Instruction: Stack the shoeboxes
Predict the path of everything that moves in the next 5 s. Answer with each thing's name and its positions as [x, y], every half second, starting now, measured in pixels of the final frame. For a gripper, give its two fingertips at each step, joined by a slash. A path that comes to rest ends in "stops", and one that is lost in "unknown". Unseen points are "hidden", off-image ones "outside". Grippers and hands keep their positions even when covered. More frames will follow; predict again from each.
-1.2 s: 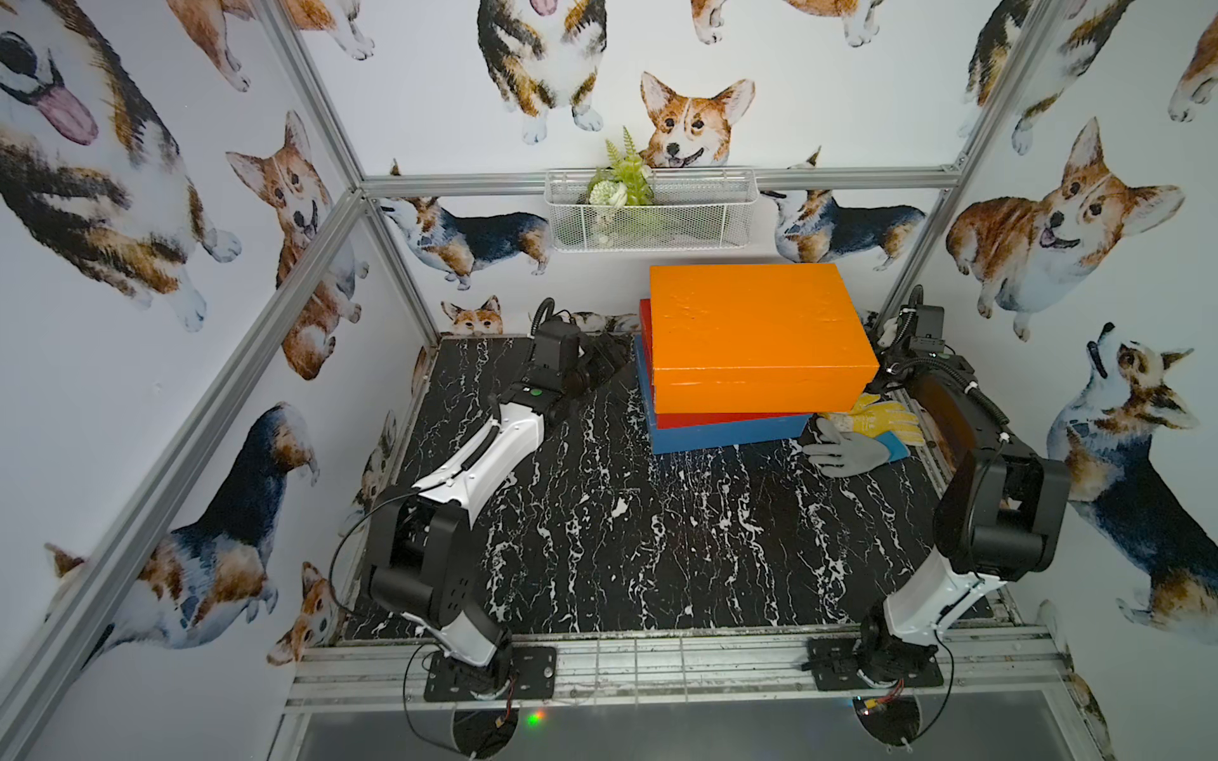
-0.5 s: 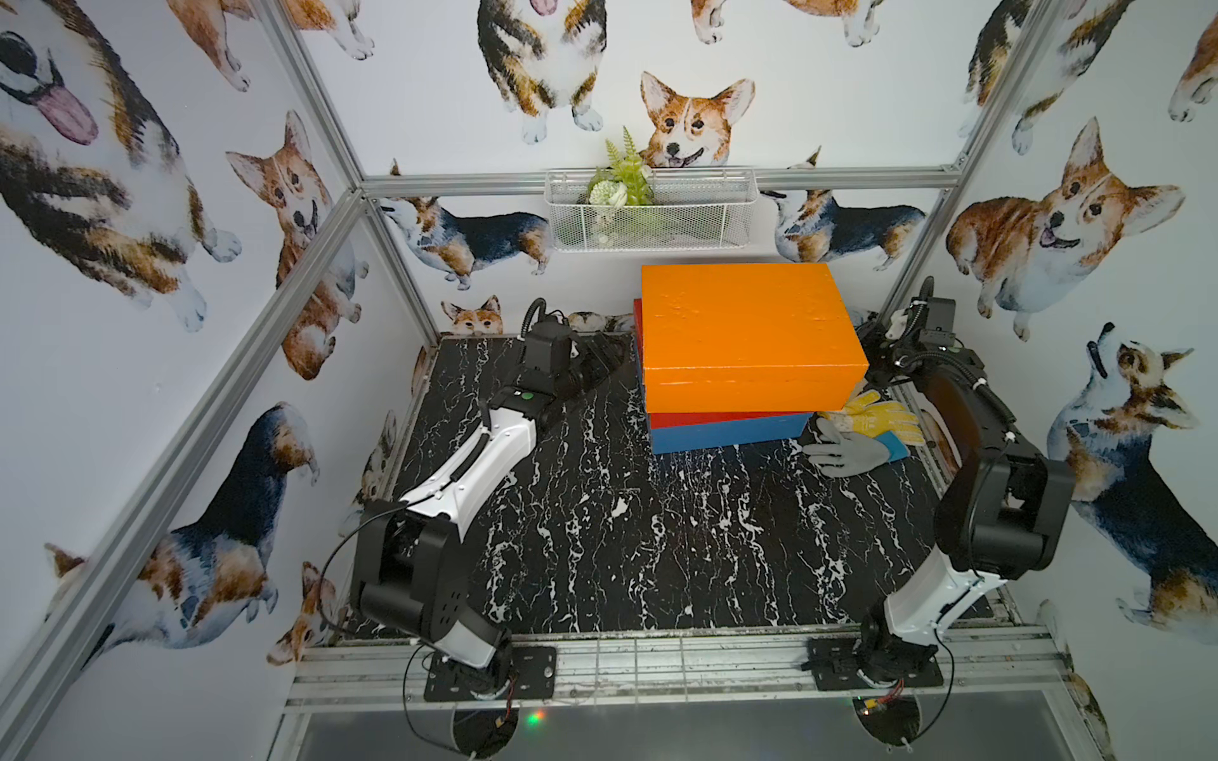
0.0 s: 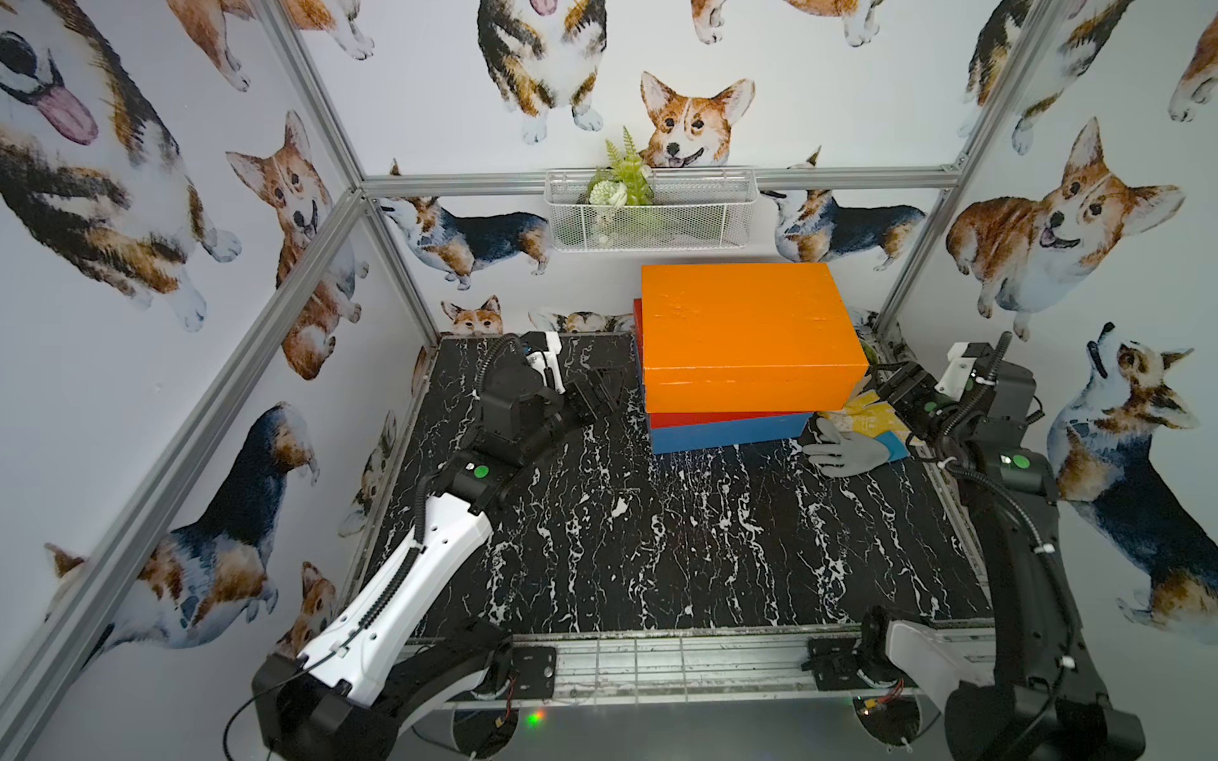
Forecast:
orange shoebox: [748, 341] [747, 335] [743, 322] [740, 315] stops
robot's left gripper: [592, 383]/[625, 371] [621, 377]/[661, 372] [624, 365]/[666, 361] [616, 362]/[658, 357] [600, 339]/[639, 328] [624, 325]/[660, 312] [625, 326]/[660, 312] [629, 328]/[663, 314] [597, 337]/[630, 321] [582, 382]/[610, 363] [599, 382]/[624, 364]
robot's right gripper: [875, 368]/[897, 393] [847, 375]/[870, 395] [846, 358]/[867, 379] [834, 346]/[854, 366] [872, 323]/[892, 347] [837, 306]/[853, 328] [838, 303]/[855, 325] [823, 306]/[840, 327] [870, 336]/[887, 358] [831, 395]/[844, 413] [819, 383]/[832, 399]

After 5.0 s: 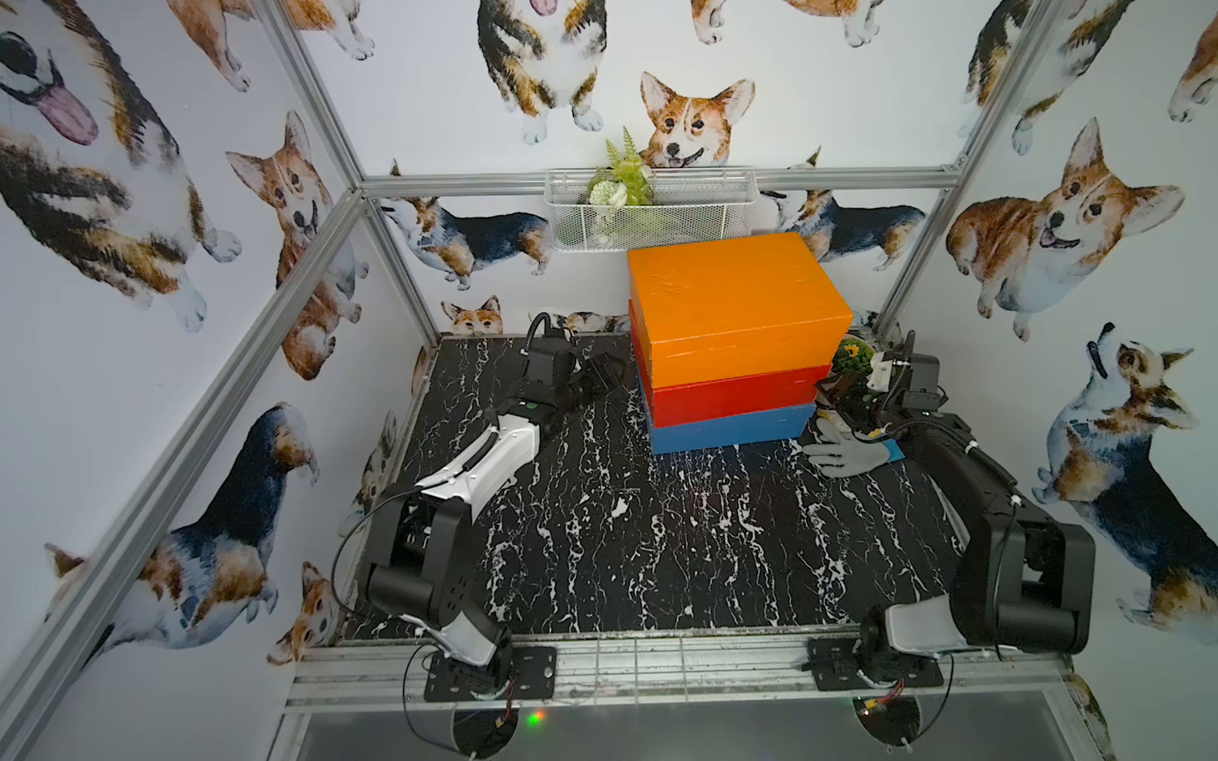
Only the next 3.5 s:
robot's left gripper: [598, 382]/[624, 364] [541, 392]/[583, 378] [485, 453]/[533, 446] [484, 440]/[530, 435] stops
robot's right gripper: [819, 383]/[832, 399] [862, 409]/[890, 437] [819, 451]/[863, 459] [812, 437]/[856, 442] [812, 449]/[855, 453] [812, 435]/[856, 439] stops

